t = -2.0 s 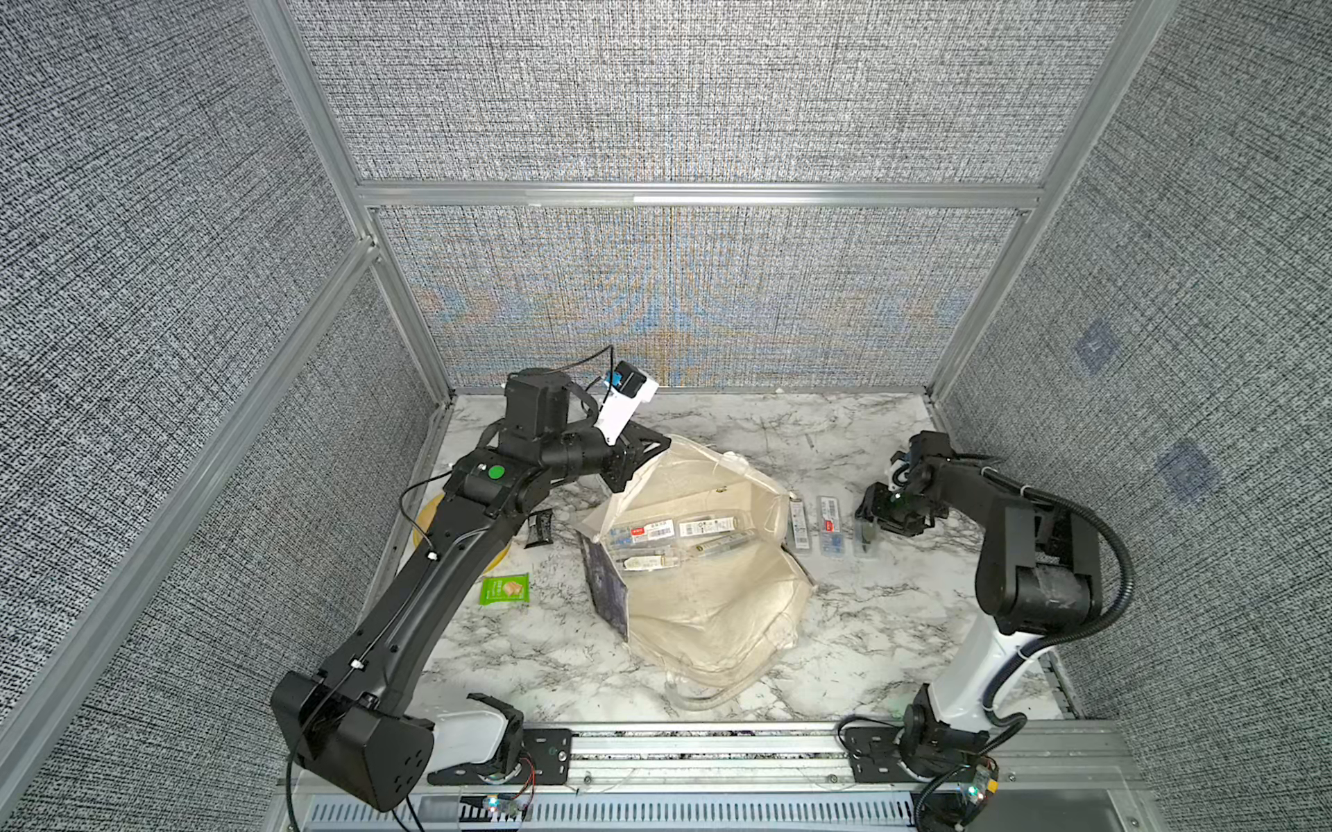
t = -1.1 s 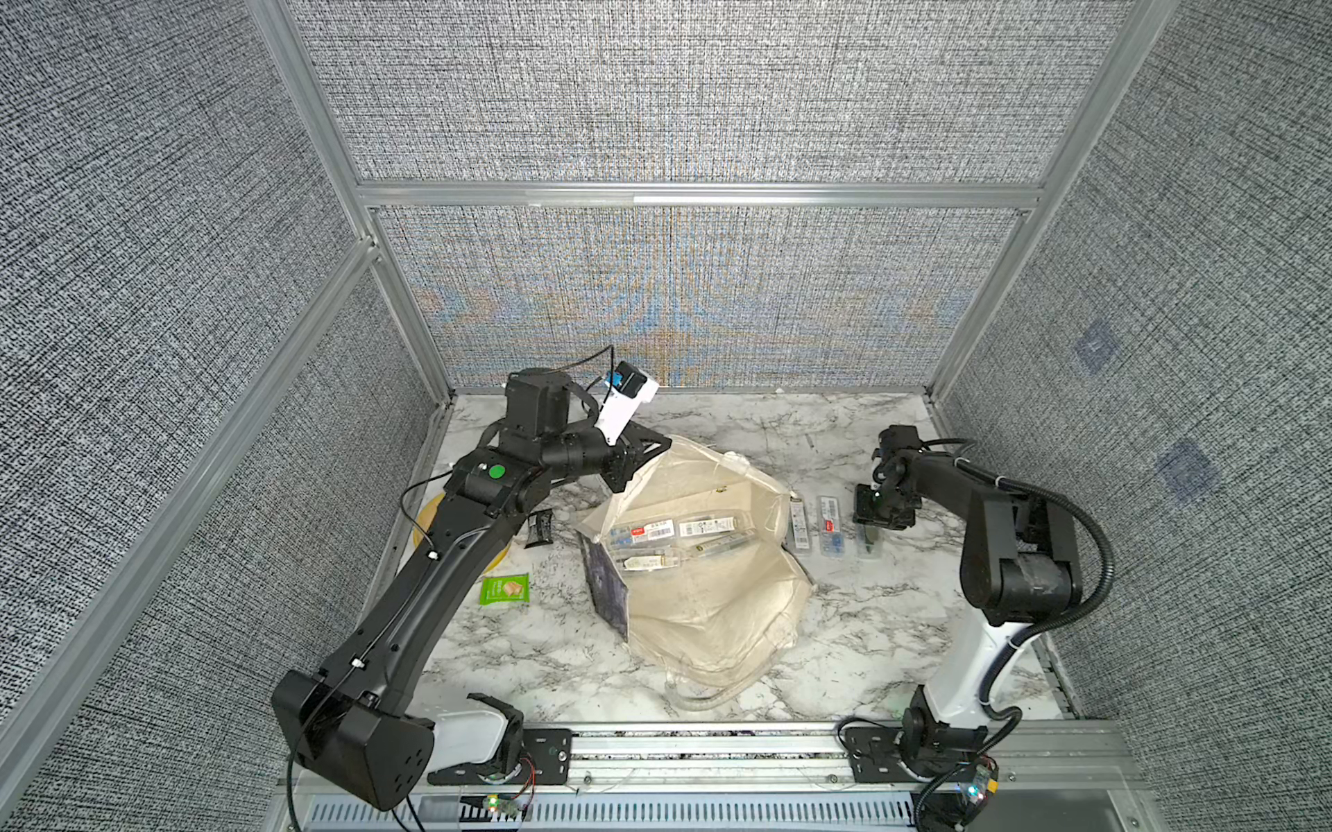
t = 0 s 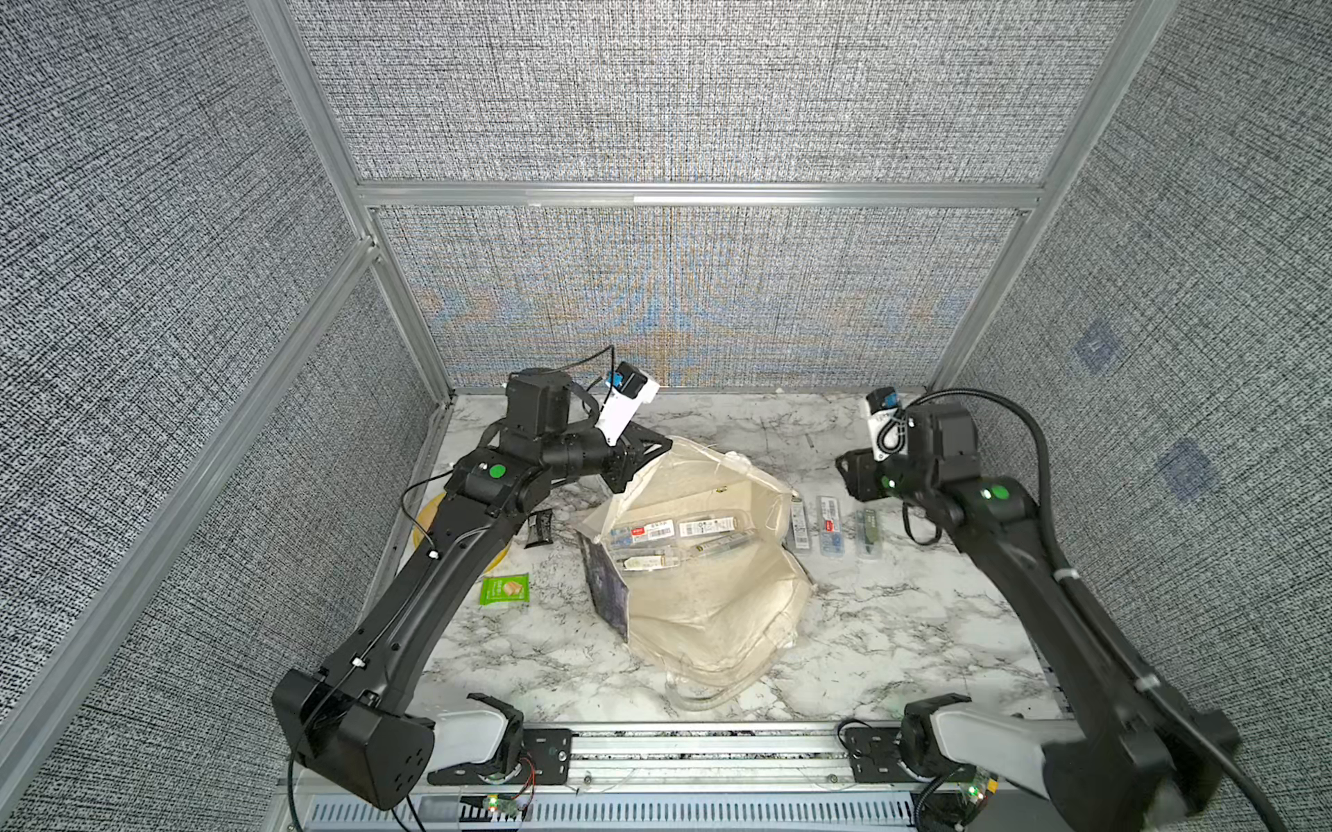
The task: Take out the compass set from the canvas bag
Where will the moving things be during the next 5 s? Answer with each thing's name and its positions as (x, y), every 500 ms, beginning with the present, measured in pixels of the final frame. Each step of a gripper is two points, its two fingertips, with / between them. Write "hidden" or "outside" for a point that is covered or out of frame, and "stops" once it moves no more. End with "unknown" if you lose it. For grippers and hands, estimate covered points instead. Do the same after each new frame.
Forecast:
clear compass case: (716, 547) (716, 547) hidden hidden hidden hidden hidden hidden (712, 439) hidden (914, 489)
robot's right gripper: (839, 463)/(867, 458) (743, 565)/(747, 537) (708, 567)/(702, 545) (711, 574)/(703, 551) (707, 555)/(703, 542) (701, 553)/(700, 545) (693, 539)/(692, 530) (669, 534)/(670, 523) (682, 474)/(686, 462) (811, 405)/(820, 398) (897, 440)/(906, 439)

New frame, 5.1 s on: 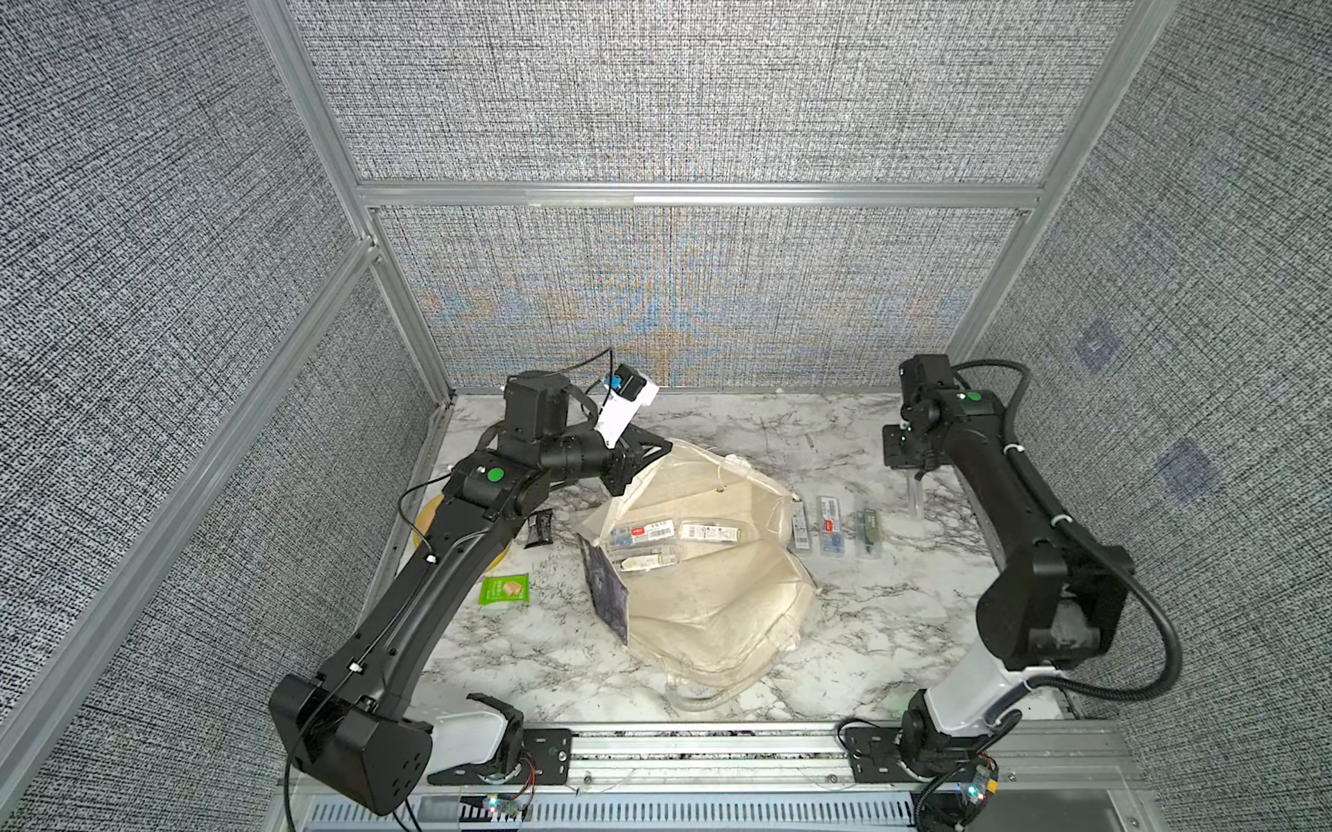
clear compass case: (914, 489) (916, 518) (907, 524) stops
robot's right gripper: (905, 458)/(915, 458) (912, 502)/(921, 502) (903, 507)/(911, 508) (901, 510)/(912, 511) (897, 510)/(917, 512) (891, 502)/(919, 505) (890, 513)/(921, 517) stops

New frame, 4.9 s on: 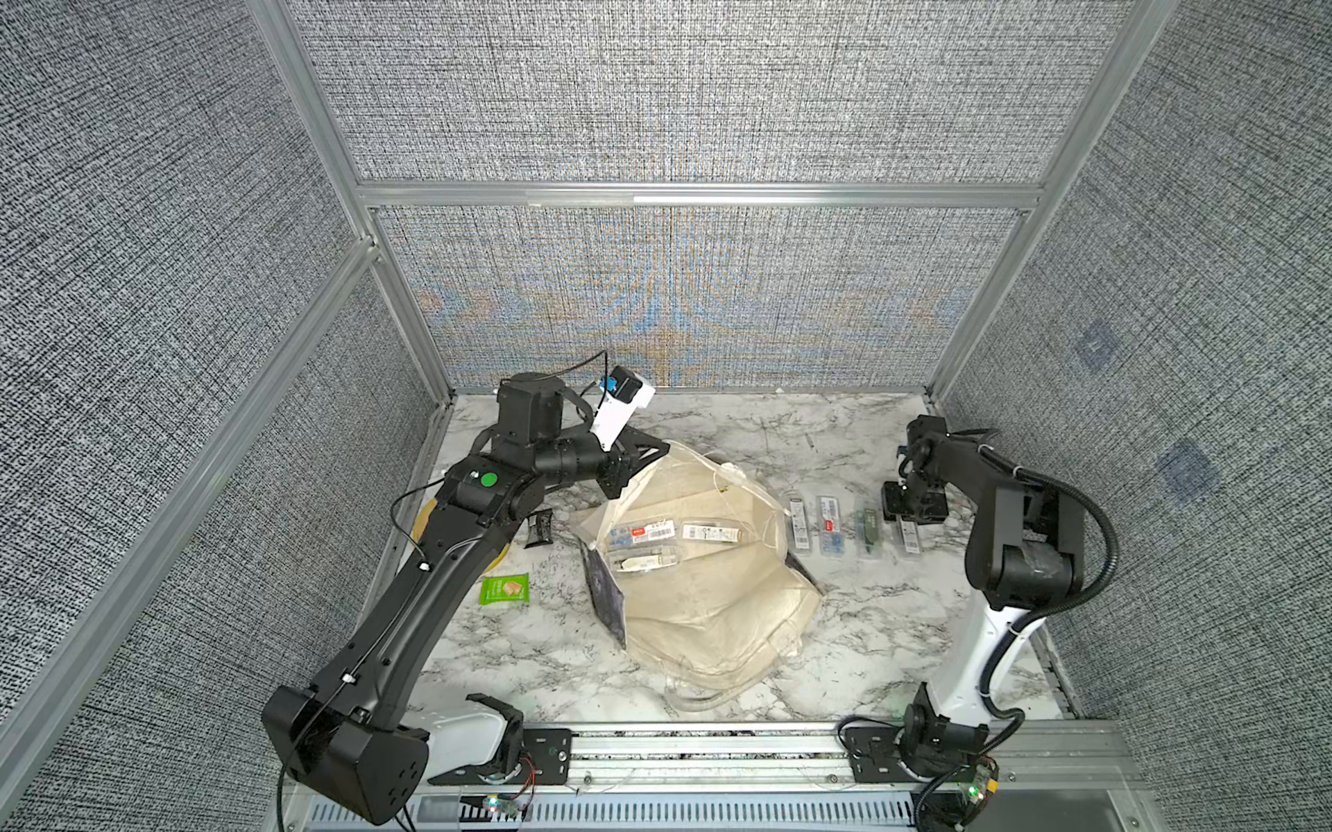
robot's right gripper: (888, 520)/(918, 522) (875, 477)/(907, 476) (813, 475)/(837, 458) (722, 592)/(720, 554) (668, 570)/(663, 546) (652, 582)/(647, 549) (643, 577)/(640, 542) (653, 562)/(653, 533) (644, 579)/(645, 541) (640, 565)/(643, 537) (653, 568)/(657, 543)

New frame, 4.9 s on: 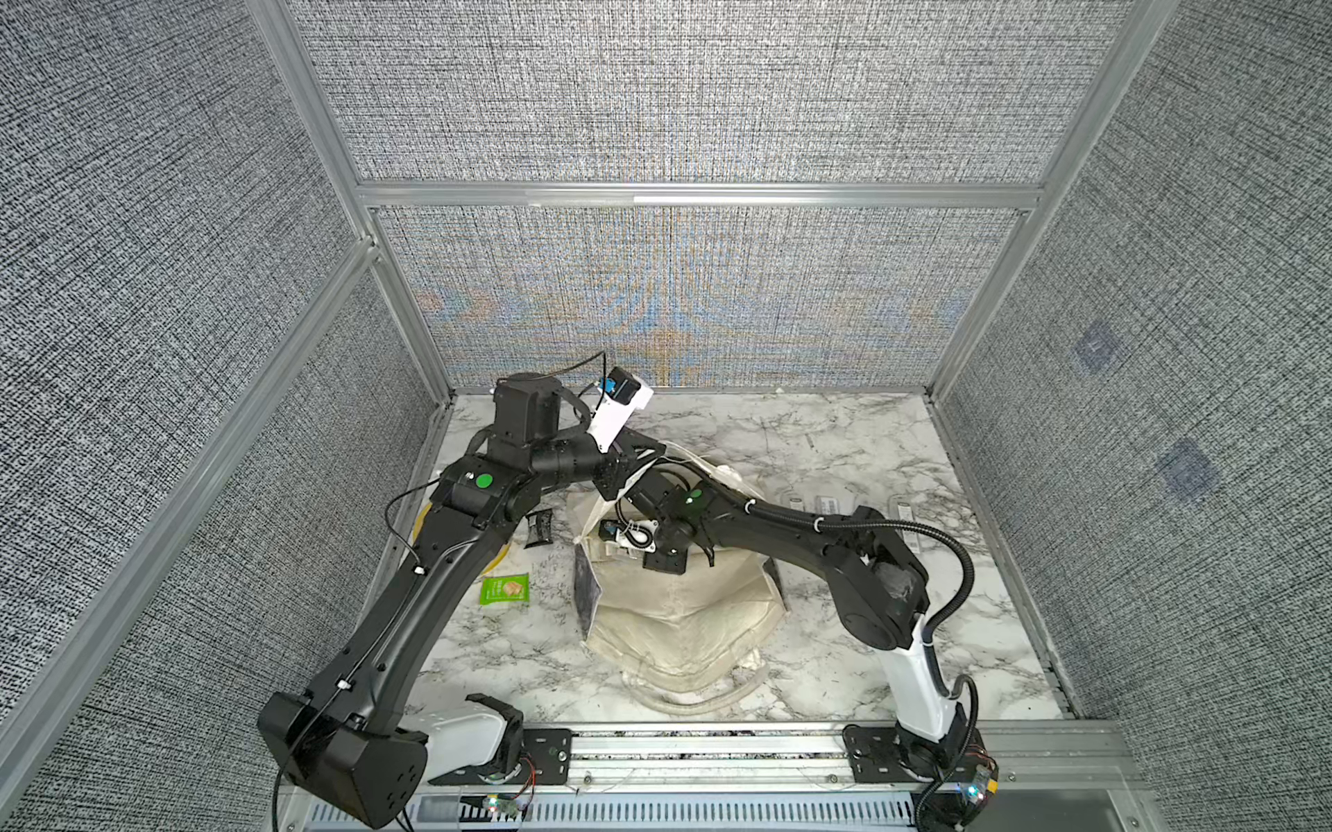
clear compass case with pale insert: hidden hidden hidden hidden hidden hidden (745, 478) (818, 570) (818, 602) (805, 607) (805, 607)
robot's right gripper: (654, 566)/(657, 541) (638, 568)/(646, 540) (643, 567)/(650, 546) (649, 562)/(656, 538) (658, 573)/(664, 547) (656, 555)/(663, 526) (722, 516)/(736, 483) (817, 545)/(842, 536) (792, 605)/(815, 606) stops

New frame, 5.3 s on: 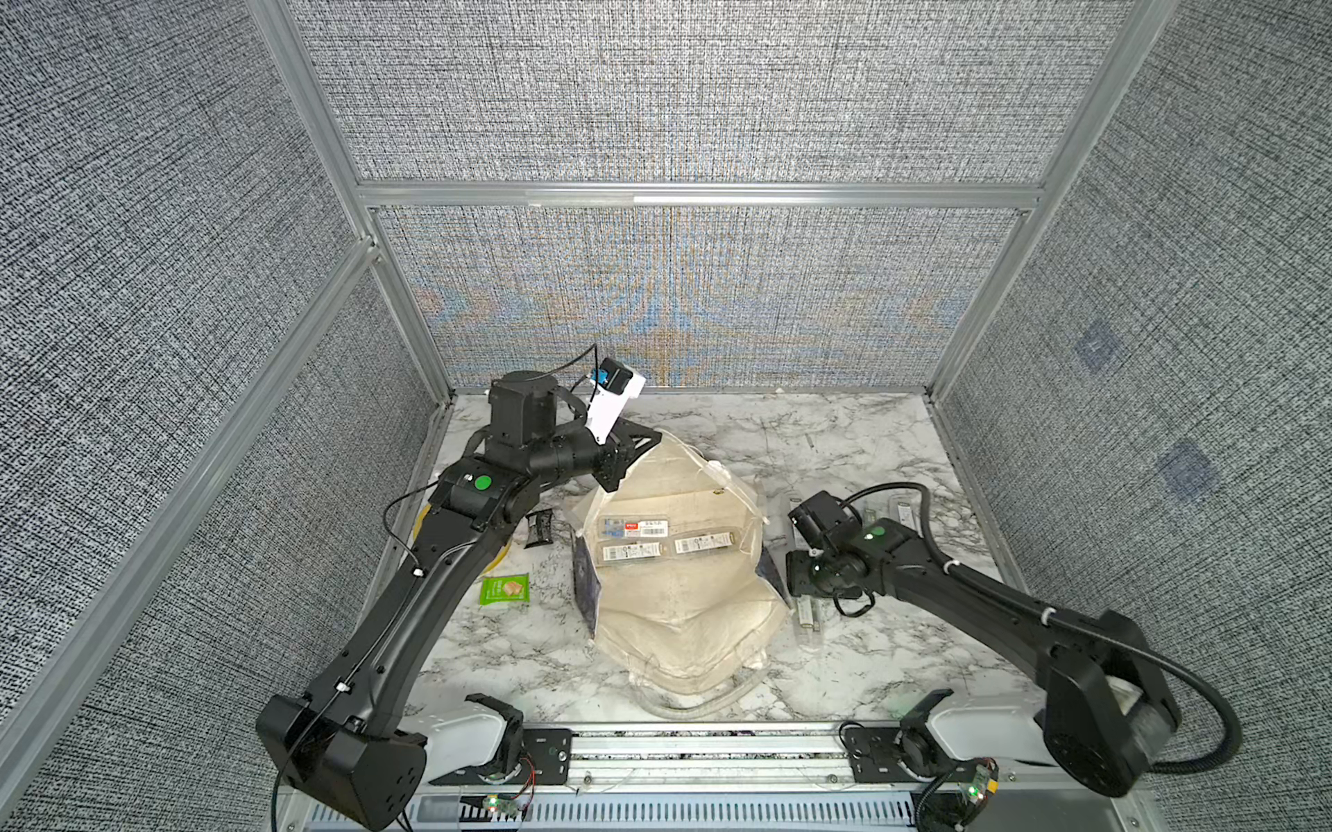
robot's right gripper: (790, 581)/(826, 583) (818, 534)/(850, 523) (743, 602)/(747, 560) (687, 587)/(680, 555) (689, 570)/(682, 536) (695, 563)/(693, 530) (690, 557)/(691, 533) (670, 557)/(675, 537) (695, 565)/(696, 530) (695, 532)/(696, 515) (693, 533)/(694, 517)

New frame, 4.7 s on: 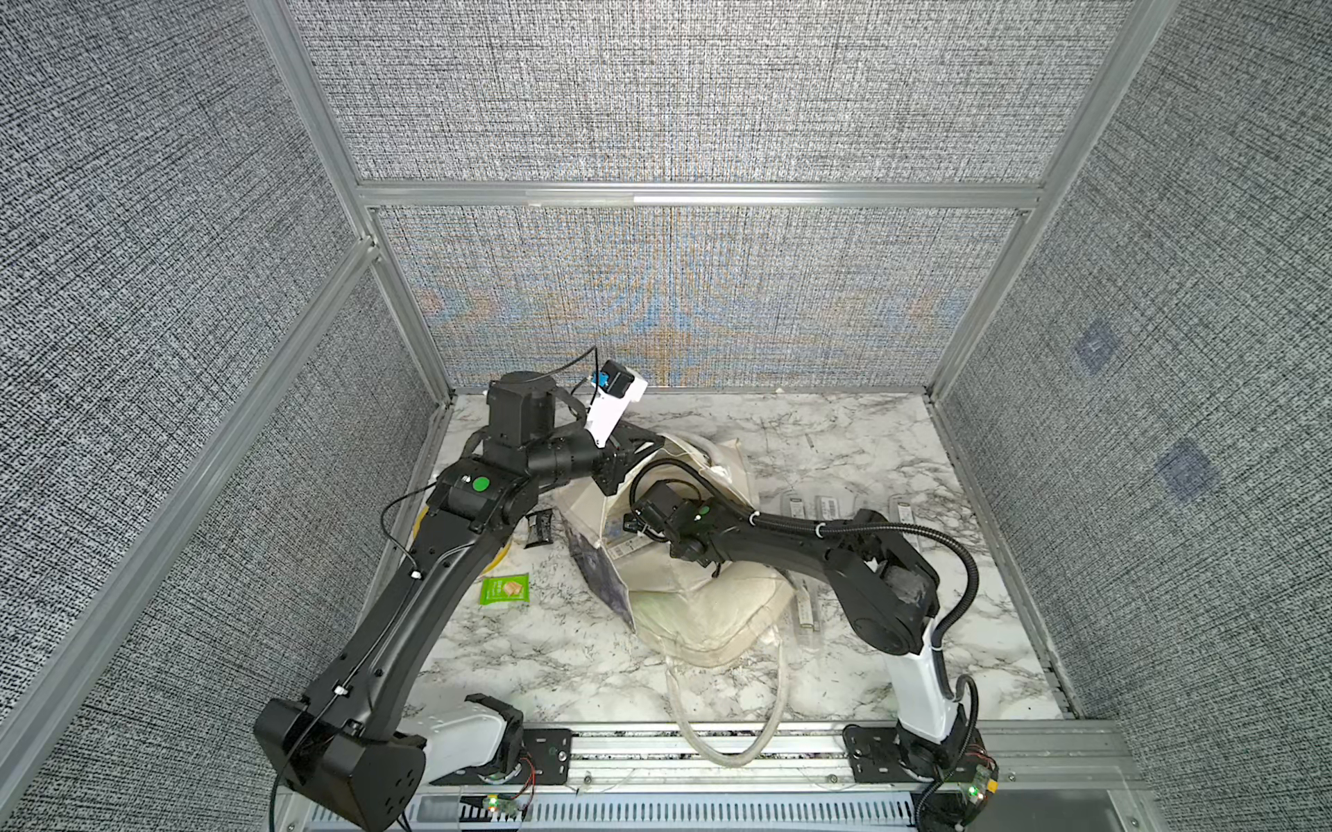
robot's right gripper: (691, 526)/(692, 512) (691, 540)/(694, 513) (688, 524)/(691, 510) (684, 518)/(686, 509) (673, 522)/(676, 511) (691, 539)/(686, 509) (671, 521)/(668, 501) (666, 531)/(668, 509) (644, 581)/(642, 554) (643, 581)/(642, 547) (634, 567)/(635, 532)

